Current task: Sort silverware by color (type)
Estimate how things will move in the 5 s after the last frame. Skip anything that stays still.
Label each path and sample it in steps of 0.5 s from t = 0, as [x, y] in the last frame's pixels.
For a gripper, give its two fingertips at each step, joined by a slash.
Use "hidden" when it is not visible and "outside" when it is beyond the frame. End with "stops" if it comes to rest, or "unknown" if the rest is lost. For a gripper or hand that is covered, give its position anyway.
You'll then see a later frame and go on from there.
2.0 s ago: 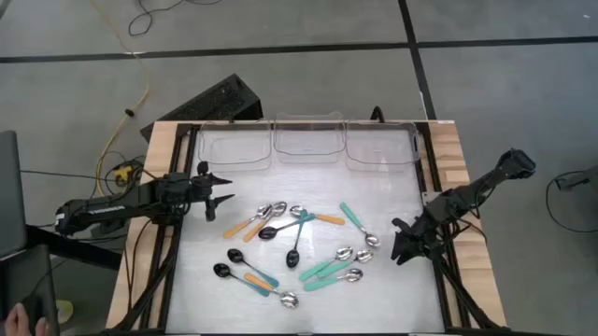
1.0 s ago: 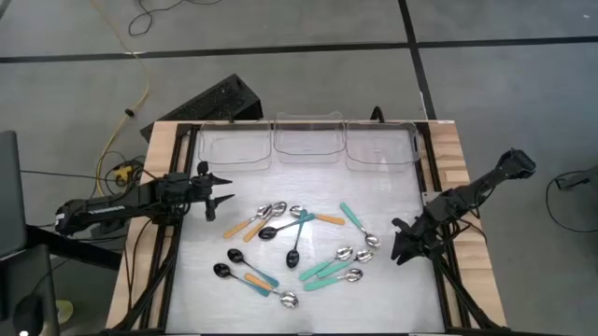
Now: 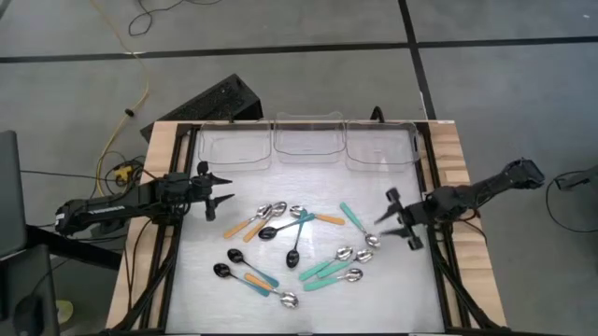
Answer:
mint-handled silver spoon: [360, 225] [360, 225] [360, 225] [360, 225] [360, 225] [360, 225] [360, 225] [359, 226] [358, 225] [360, 213] [359, 178]
robot's left gripper: [232, 183]/[234, 195] [233, 183]/[234, 195] [227, 165]/[229, 176] [215, 149]/[216, 159] [225, 155]/[226, 171] stops
robot's right gripper: [379, 235]/[374, 223] [397, 205]/[394, 191] [412, 175]/[413, 163] [391, 151]/[399, 143] [362, 190]/[372, 176] [350, 211]/[361, 199] [348, 227]/[359, 212] [352, 227]/[362, 215] [355, 223]/[358, 220] [351, 212]/[354, 210] [348, 163]/[352, 161]

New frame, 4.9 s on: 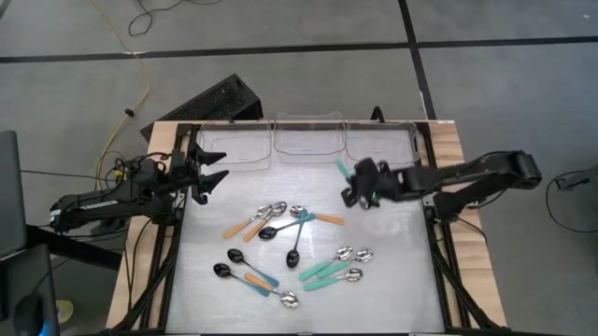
mint-handled silver spoon: [356, 182] [372, 160] [388, 137] [383, 144] [376, 154] stops
robot's right gripper: [346, 177]/[350, 175] [371, 134]/[374, 130] [378, 141]/[379, 137] [377, 147]/[379, 142] [370, 131]/[374, 124] [349, 149]/[354, 137] [332, 213]/[332, 198] [331, 255]/[328, 239] [333, 265]/[329, 249] stops

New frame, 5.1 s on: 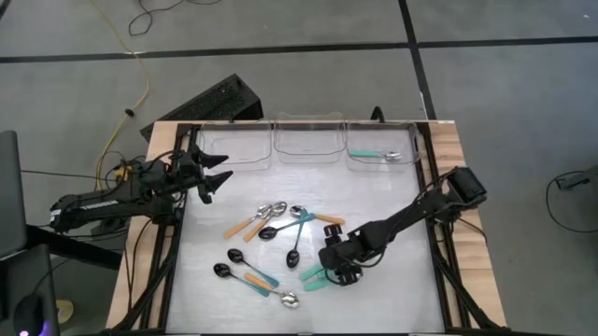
mint-handled silver spoon: [326, 263] [326, 263] [331, 250] [343, 216] [355, 182] [380, 139] [383, 138] [378, 144] stops
robot's right gripper: [328, 267]/[324, 252] [329, 268]/[325, 254] [328, 259]/[327, 256] [325, 254]/[325, 250] [344, 193]/[344, 189] [383, 139]/[385, 137] [381, 141]/[383, 139] [376, 150]/[378, 147] [375, 148]/[378, 144] [368, 139]/[375, 130] [346, 182]/[348, 170]

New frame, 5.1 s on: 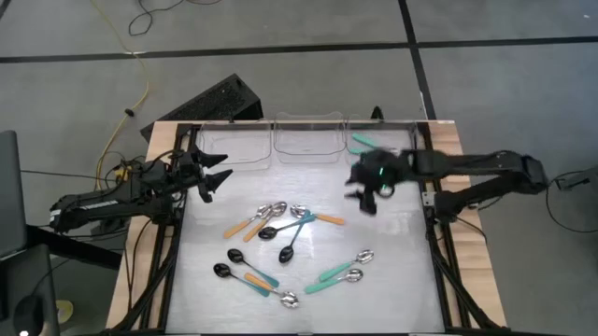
mint-handled silver spoon: [347, 265] [347, 265] [347, 265] [347, 265] [347, 265] [347, 265] [347, 265] [347, 265] [346, 264] [345, 241] [357, 188]
robot's right gripper: [344, 197]/[345, 184] [347, 251]/[346, 237] [350, 266]/[348, 252] [352, 266]/[351, 253] [352, 267]/[351, 253] [350, 266]/[349, 253] [349, 266]/[348, 252] [349, 269]/[348, 256] [349, 266]/[348, 257] [347, 253]/[347, 250] [361, 184]/[362, 182]

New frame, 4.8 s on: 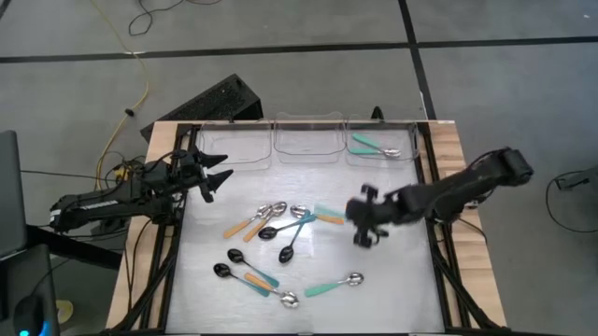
mint-handled silver spoon: [345, 217] [375, 146] stops
robot's right gripper: [347, 219]/[347, 216] [376, 148]/[377, 145] [380, 143]/[382, 141] [383, 147]/[385, 145] [382, 153]/[384, 149] [381, 151]/[386, 145] [380, 142]/[387, 134] [367, 142]/[372, 134] [350, 166]/[353, 156] [340, 202]/[341, 190] [336, 229]/[335, 217]

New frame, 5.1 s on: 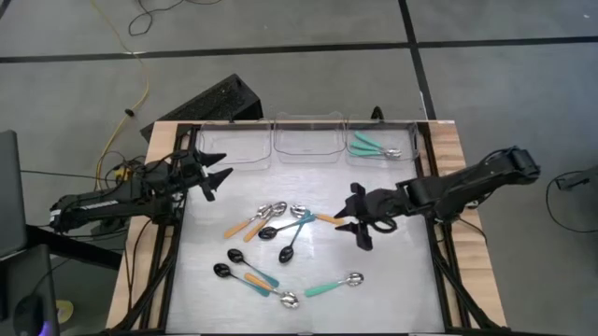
mint-handled silver spoon: [335, 285] [335, 285] [335, 285] [335, 285] [335, 285] [335, 285] [335, 285] [336, 283] [336, 274] [334, 261] [337, 230]
robot's left gripper: [227, 155]/[233, 168] [224, 151]/[231, 163] [228, 159]/[235, 173] [232, 166]/[236, 179] stops
robot's right gripper: [335, 229]/[334, 217] [320, 218]/[322, 207] [309, 229]/[310, 218] [313, 242]/[313, 224] [330, 273]/[329, 254] [340, 288]/[337, 270] [345, 289]/[341, 271] [347, 287]/[345, 273] [344, 273]/[344, 271] [340, 264]/[339, 261] [343, 230]/[343, 227]

